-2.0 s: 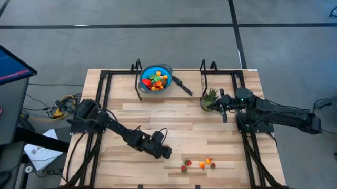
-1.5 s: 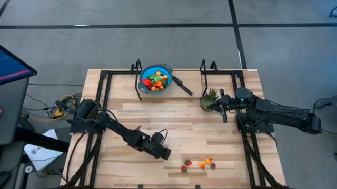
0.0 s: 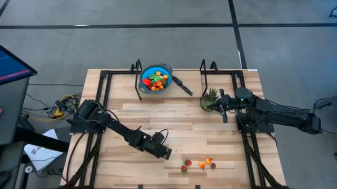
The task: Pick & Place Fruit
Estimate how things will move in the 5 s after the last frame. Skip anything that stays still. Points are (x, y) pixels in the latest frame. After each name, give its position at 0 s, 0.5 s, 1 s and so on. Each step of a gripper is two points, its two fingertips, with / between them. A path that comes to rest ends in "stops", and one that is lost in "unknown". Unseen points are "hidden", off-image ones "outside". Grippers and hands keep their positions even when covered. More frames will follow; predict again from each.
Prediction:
orange-red cherry: hidden hidden (172, 125) (162, 82) (154, 75) (149, 71) hidden hidden (148, 76) stops
robot's left gripper: (165, 153)/(167, 154) (167, 151)/(169, 152) (171, 123)/(172, 125) (163, 81)/(165, 83) (147, 71)/(150, 72) (146, 69)/(152, 71) (151, 70)/(157, 73) (160, 82)/(162, 84) (162, 97)/(162, 97) (156, 106)/(156, 106) (155, 103)/(155, 103)
robot's right gripper: (207, 107)/(207, 107) (207, 107)/(207, 107) (207, 107)/(207, 107) (206, 101)/(206, 101) (206, 100)/(206, 100) (206, 100)/(206, 100) (206, 100)/(206, 100) (206, 100)/(206, 100) (206, 100)/(206, 100) (206, 99)/(206, 99) (207, 97)/(207, 97)

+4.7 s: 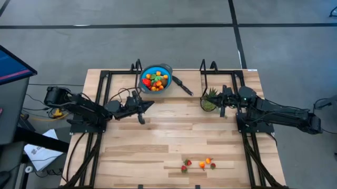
robot's right gripper: (206, 99)/(206, 99) (207, 95)/(207, 95) (207, 94)/(207, 94) (207, 96)/(207, 96) (206, 98)/(206, 98) (206, 101)/(206, 101) (206, 100)/(206, 100) (204, 107)/(204, 107) (206, 123)/(206, 123) (219, 137)/(219, 137) (224, 145)/(224, 145)

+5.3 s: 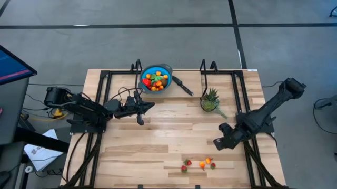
orange-red cherry: (208, 161) hidden hidden hidden hidden hidden hidden hidden hidden hidden (183, 98)
robot's right gripper: (220, 146)/(221, 146) (214, 152)/(214, 152) (211, 160)/(213, 158) (206, 159)/(213, 156) (208, 160)/(214, 159) (203, 162)/(209, 162) (204, 161)/(207, 160) (202, 156)/(205, 155) (204, 141)/(207, 139) (200, 119)/(201, 116) (186, 102)/(186, 99)

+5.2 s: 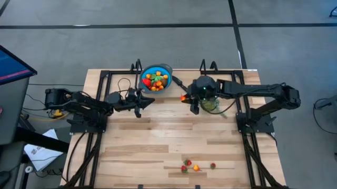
orange-red cherry: (183, 98) (177, 95) (176, 87) (176, 91) (176, 92) (176, 93) (176, 93) (177, 92) (177, 92) (173, 97) (176, 94)
robot's left gripper: (155, 99)/(155, 99) (157, 93)/(157, 97) (160, 88)/(159, 95) (170, 90)/(170, 95) (171, 92)/(171, 96) (170, 90)/(171, 94) (173, 91)/(174, 94) (176, 91)/(177, 94) stops
robot's right gripper: (182, 102)/(182, 99) (176, 98)/(176, 94) (174, 90)/(175, 86) (174, 94)/(174, 90) (175, 95)/(175, 92) (175, 96)/(174, 92) (175, 95)/(175, 91) (175, 93)/(175, 90) (175, 96)/(175, 92) (172, 100)/(171, 97) (176, 96)/(175, 93)

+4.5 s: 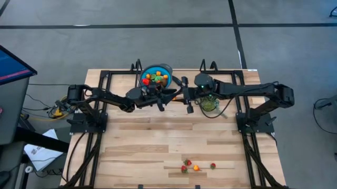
orange-red cherry: (173, 97) (176, 94) (176, 93) (176, 93) (176, 93) (176, 93) (176, 92) (176, 93) (174, 107) (172, 115) (172, 115)
robot's left gripper: (177, 90)/(177, 94) (176, 89)/(177, 93) (177, 91)/(179, 96) (179, 90)/(180, 94) (179, 92)/(180, 95) (179, 92)/(180, 95) (179, 91)/(180, 94) (179, 93)/(180, 95) (179, 93)/(179, 94) (177, 104)/(177, 104) (168, 106)/(168, 106)
robot's right gripper: (172, 100)/(171, 97) (176, 96)/(175, 93) (175, 96)/(175, 93) (176, 97)/(175, 93) (176, 97)/(175, 93) (176, 97)/(175, 93) (176, 99)/(175, 89) (181, 91)/(182, 79) (188, 92)/(189, 81) (194, 103)/(193, 95) (193, 110)/(193, 109)

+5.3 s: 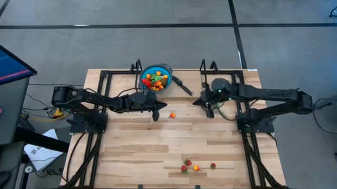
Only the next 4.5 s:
orange-red cherry: (172, 115) (172, 115) (172, 115) (172, 115) (172, 115) (172, 115) (172, 115) (172, 115) (173, 115) (174, 108)
robot's left gripper: (167, 105)/(167, 105) (166, 100)/(166, 100) (166, 99)/(166, 100) (164, 96)/(168, 102) (167, 108)/(169, 115) (167, 113)/(169, 119) (171, 113)/(173, 119) (173, 113)/(175, 119) (173, 114)/(175, 117) (177, 110)/(178, 113)
robot's right gripper: (192, 105)/(192, 105) (204, 95)/(204, 95) (217, 97)/(217, 97) (219, 100)/(219, 100) stops

